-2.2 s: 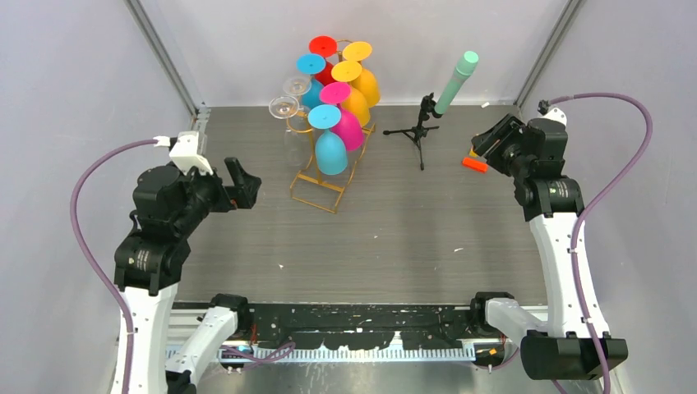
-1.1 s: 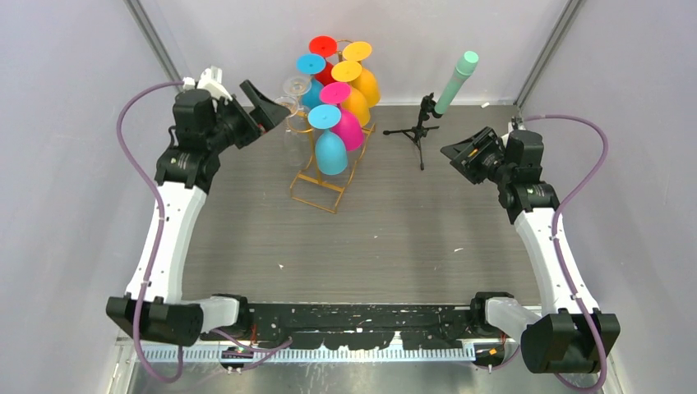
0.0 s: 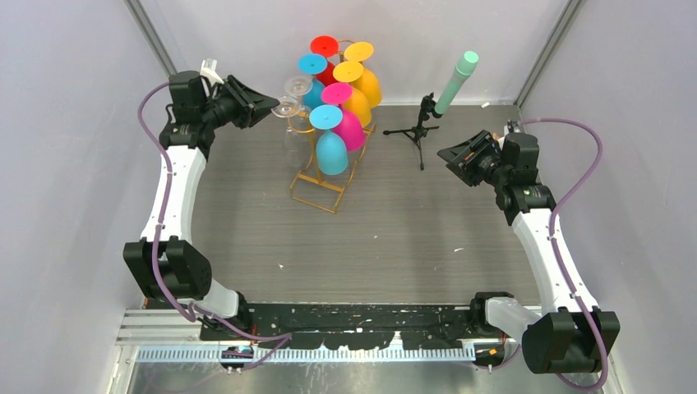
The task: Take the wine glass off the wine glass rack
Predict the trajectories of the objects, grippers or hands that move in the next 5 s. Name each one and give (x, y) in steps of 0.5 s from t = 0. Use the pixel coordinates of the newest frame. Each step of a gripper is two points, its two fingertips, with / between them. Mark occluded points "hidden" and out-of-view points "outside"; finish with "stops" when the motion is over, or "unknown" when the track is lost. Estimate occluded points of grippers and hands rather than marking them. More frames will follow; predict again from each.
clear wine glass: (294, 139) (290, 135) (284, 130) (275, 128) (267, 142) (271, 195) (293, 223) (305, 224) (309, 221) (320, 210) (334, 200)
robot's left gripper: (275, 106)/(277, 101) (273, 103)/(273, 102) (264, 95)/(264, 95) (256, 94)/(256, 93) (247, 107)/(247, 106) (254, 167)/(255, 167) (274, 195)/(274, 195) (282, 193)/(282, 193) (282, 191)/(282, 191) (278, 208)/(283, 183) (287, 219)/(297, 197)
robot's right gripper: (441, 153)/(449, 164) (441, 153)/(449, 164) (441, 153)/(449, 164) (441, 152)/(450, 165) (437, 151)/(448, 165) (367, 168)/(378, 170) (314, 217)/(321, 204) (292, 214)/(297, 198) (288, 206)/(289, 204) (305, 186)/(306, 184) (374, 147)/(375, 148)

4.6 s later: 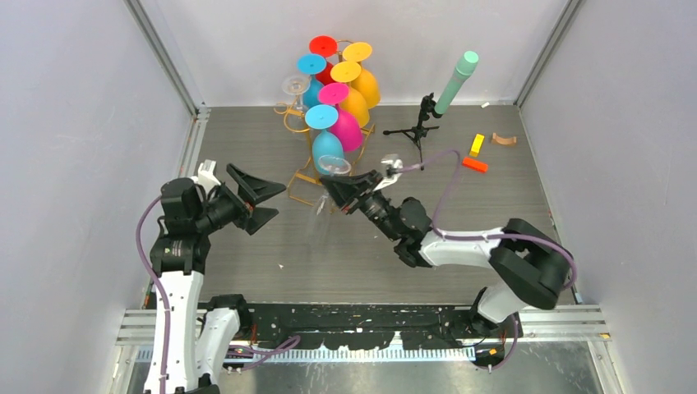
clear wine glass: (323, 206) (337, 198) (351, 191) (352, 187) (349, 183) (347, 182) (325, 191) (293, 192) (258, 181) (241, 167) (244, 159)
robot's left gripper: (277, 210)/(283, 186) (299, 220)/(308, 201) (316, 205)/(321, 188) (318, 203)/(321, 188) (322, 191)/(321, 185) (319, 185)/(319, 184) (313, 186)/(314, 185) (278, 197)/(280, 197) (246, 175)/(247, 175) (241, 156)/(243, 156) (238, 139)/(249, 137)
robot's right gripper: (322, 176)/(323, 175) (380, 149)/(381, 151) (381, 162)/(382, 163) (377, 160)/(378, 161) (375, 159)/(375, 160) (372, 158)/(373, 160) (366, 167)/(372, 182) (389, 184)/(403, 197) (401, 189)/(420, 199) (407, 187)/(428, 197) (408, 187)/(430, 197)

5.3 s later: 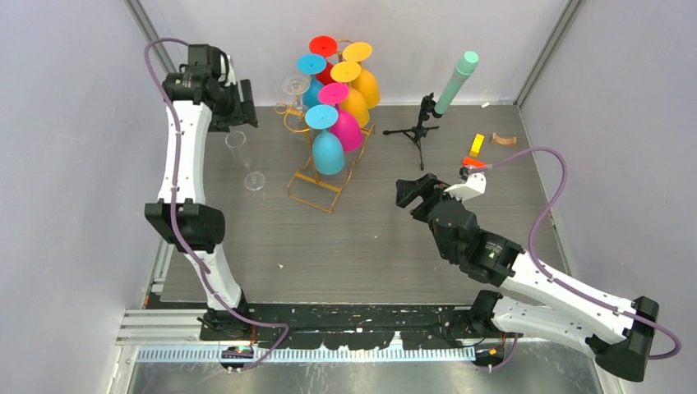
blue wine glass: (327, 144) (327, 144) (327, 144) (328, 141) (328, 140) (335, 142) (337, 148) (344, 139) (348, 134) (354, 144) (364, 164)
robot's left gripper: (229, 129)/(255, 124) (217, 141)/(252, 134) (229, 168)/(262, 161) (232, 172)/(264, 165) (231, 171)/(264, 164) (233, 171)/(264, 164) (233, 172)/(264, 165) (233, 173)/(265, 165) (233, 173)/(265, 165) (235, 172)/(266, 164) (272, 191)/(292, 179)
robot's right gripper: (399, 182)/(423, 191) (356, 148)/(372, 161) (331, 112)/(342, 124) (329, 119)/(331, 120) (331, 118)/(333, 119) (337, 119)/(339, 120) (337, 116)/(341, 120) (340, 116)/(340, 116) (346, 111)/(346, 111) (354, 120)/(354, 120) (379, 147)/(379, 147)

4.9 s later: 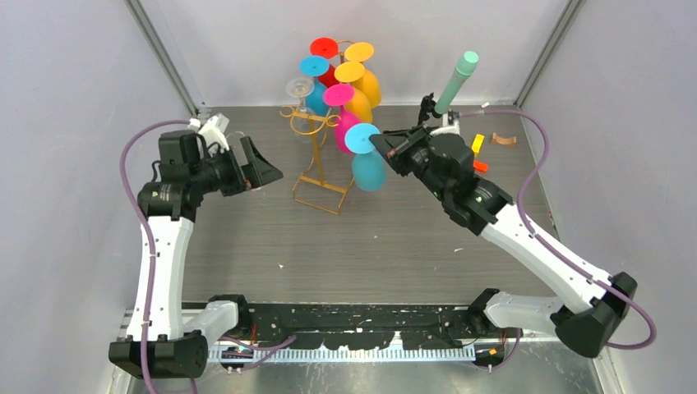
blue wine glass: (367, 162) (356, 170) (328, 169) (325, 160) (318, 158) (284, 195) (244, 212) (234, 209) (238, 201) stops
robot's left gripper: (256, 182)/(281, 173) (304, 196)/(312, 178) (309, 178)/(309, 160) (306, 159)/(305, 156) (304, 152)/(304, 152) (284, 191)/(285, 190) (248, 209)/(249, 208) (244, 196)/(245, 196) (248, 189)/(249, 189) (234, 191)/(255, 182) (225, 174)/(258, 160)
robot's right gripper: (372, 138)/(372, 138) (380, 152)/(380, 153) (359, 150)/(359, 150) (365, 147)/(365, 147) (366, 152)/(356, 165) (386, 176)/(383, 191) (415, 178)/(417, 192) (423, 178)/(426, 192) (427, 178)/(432, 191) (425, 176)/(431, 190) (400, 156)/(411, 171)

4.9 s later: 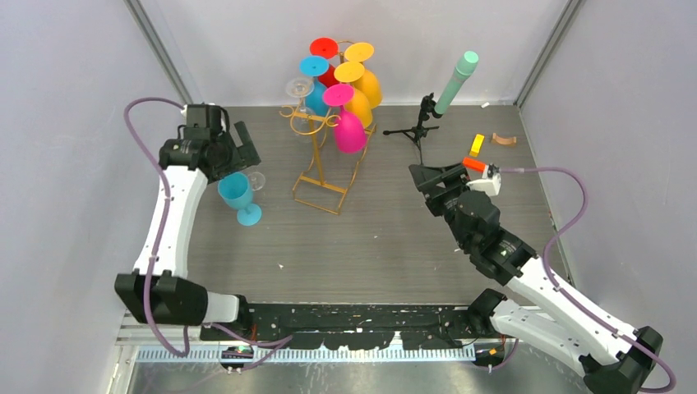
robot's left gripper: (223, 176)/(255, 162) (248, 182)/(277, 176) (258, 189)/(286, 189) (259, 190)/(287, 191) (257, 191)/(286, 191) (256, 190)/(285, 190) stops
robot's right gripper: (412, 167)/(422, 183) (365, 120)/(378, 132) (360, 96)/(375, 109) (347, 95)/(353, 101) (351, 94)/(352, 95) (354, 92)/(358, 96) (350, 94)/(355, 99) (351, 94)/(351, 95) (350, 94)/(354, 99) (350, 98)/(350, 98) (358, 91)/(358, 91)

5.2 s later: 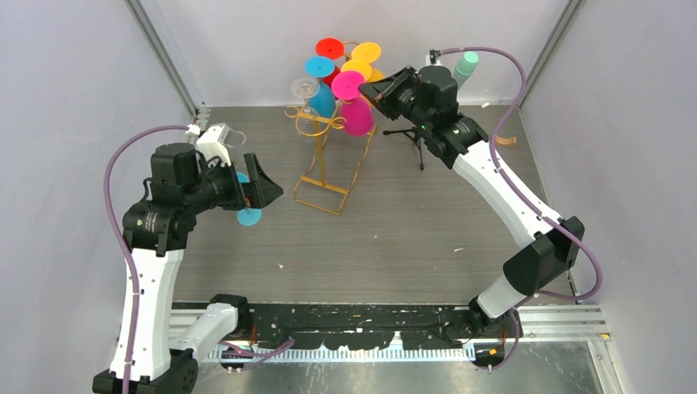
pink wine glass: (354, 108) (363, 111) (372, 140) (367, 179) (348, 201) (335, 195) (326, 186) (293, 207) (261, 228) (241, 238) (236, 237)
robot's left gripper: (251, 190)/(281, 189) (250, 191)/(281, 190) (267, 196)/(291, 191) (299, 215)/(309, 199) (321, 213)/(322, 192) (323, 201)/(320, 186) (315, 178)/(315, 177) (298, 197)/(298, 197) (265, 229)/(265, 229) (250, 230)/(250, 230) (232, 231)/(255, 224)
robot's right gripper: (361, 89)/(361, 89) (366, 93)/(366, 93) (384, 115)/(384, 115) (401, 169)/(401, 169) (382, 185)/(382, 185) (380, 183)/(380, 183) (373, 183)/(372, 185) (387, 186)/(388, 200) (386, 184)/(401, 202) stops

